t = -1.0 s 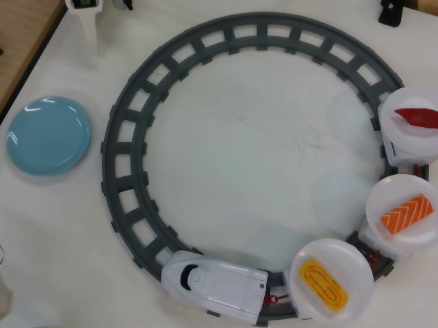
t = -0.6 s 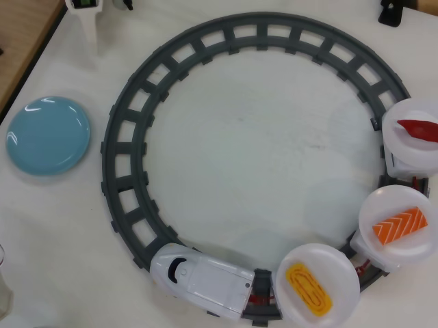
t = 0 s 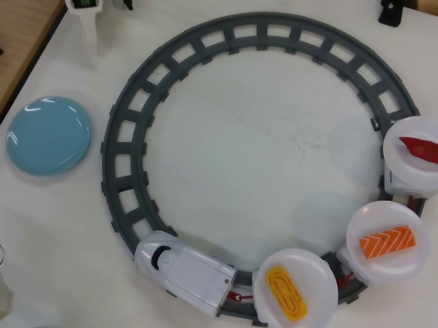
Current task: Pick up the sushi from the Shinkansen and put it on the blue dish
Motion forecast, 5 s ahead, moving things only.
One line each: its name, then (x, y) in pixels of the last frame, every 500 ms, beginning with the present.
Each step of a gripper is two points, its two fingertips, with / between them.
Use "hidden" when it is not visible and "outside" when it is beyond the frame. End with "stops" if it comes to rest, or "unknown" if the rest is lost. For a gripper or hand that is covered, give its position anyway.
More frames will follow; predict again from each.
yellow egg sushi: (285, 293) (267, 294) (247, 292) (230, 289) (213, 284) (196, 277) (181, 269) (167, 260) (159, 254) hidden hidden
white toy Shinkansen locomotive: (185, 273) (172, 263) (160, 252) (151, 241) (142, 229) (135, 216) (128, 202) (123, 187) (119, 172) (117, 158) (117, 146)
orange salmon sushi: (387, 242) (375, 254) (361, 264) (346, 273) (330, 280) (313, 286) (296, 289) (278, 292) (260, 292) (242, 290) (227, 287)
red tuna sushi: (426, 151) (424, 166) (421, 182) (417, 198) (410, 213) (402, 228) (392, 241) (380, 254) (366, 265) (352, 274) (338, 281)
train car with white plate: (296, 290) (278, 292) (259, 292) (242, 290) (225, 287) (209, 282) (193, 275) (178, 268) (165, 258) (153, 248) (147, 244)
train car with white plate: (386, 243) (374, 254) (361, 264) (347, 273) (332, 280) (316, 285) (299, 289) (281, 291) (263, 291) (245, 290) (231, 288)
train car with white plate: (420, 155) (418, 170) (415, 187) (410, 201) (404, 215) (397, 228) (388, 241) (377, 252) (364, 263) (350, 272) (337, 278)
white robot gripper: outside outside (70, 186)/(73, 213) (107, 190)/(102, 221) (100, 218)/(105, 245) (103, 238)/(122, 262) (129, 242)/(146, 264) (139, 242)/(158, 265) (142, 239)/(162, 260) (142, 233)/(161, 249) (144, 219)/(159, 232)

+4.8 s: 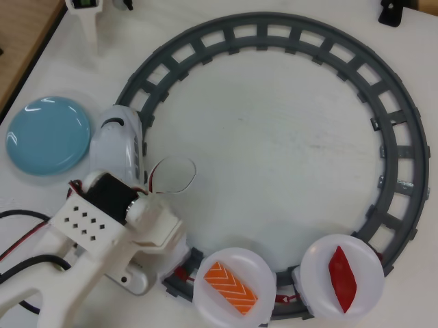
yellow egg sushi: hidden (152, 197) (128, 171) (56, 151) (35, 142) (34, 140) (36, 139) (36, 139) (35, 140) stops
white toy Shinkansen locomotive: (116, 148) (117, 141) (119, 131) (120, 120) (125, 109) (130, 99) (135, 88) (142, 78) (152, 69) (161, 60) (166, 55)
orange salmon sushi: (231, 288) (218, 285) (204, 279) (189, 272) (175, 264) (163, 254) (151, 243) (141, 232) (132, 218) (124, 205) (120, 197)
red tuna sushi: (342, 279) (329, 284) (314, 289) (297, 293) (279, 295) (261, 294) (244, 293) (227, 290) (211, 283) (195, 277) (186, 274)
train car with white plate: (148, 242) (146, 249) (137, 242) (128, 229) (121, 216) (115, 201) (110, 187) (106, 173) (104, 159) (102, 145) (101, 137)
train car with white plate: (235, 289) (222, 286) (208, 282) (193, 276) (179, 268) (167, 259) (155, 249) (145, 238) (136, 225) (128, 212) (123, 205)
train car with white plate: (341, 277) (329, 281) (314, 286) (298, 290) (281, 292) (264, 292) (247, 291) (231, 288) (215, 283) (200, 277) (192, 275)
white robot gripper: (144, 229)/(160, 241) (145, 199)/(157, 215) (118, 164)/(129, 182) (45, 145)/(56, 162) (24, 136)/(35, 153) (22, 133)/(35, 152) (22, 129)/(38, 152) (22, 128)/(40, 152) outside outside outside

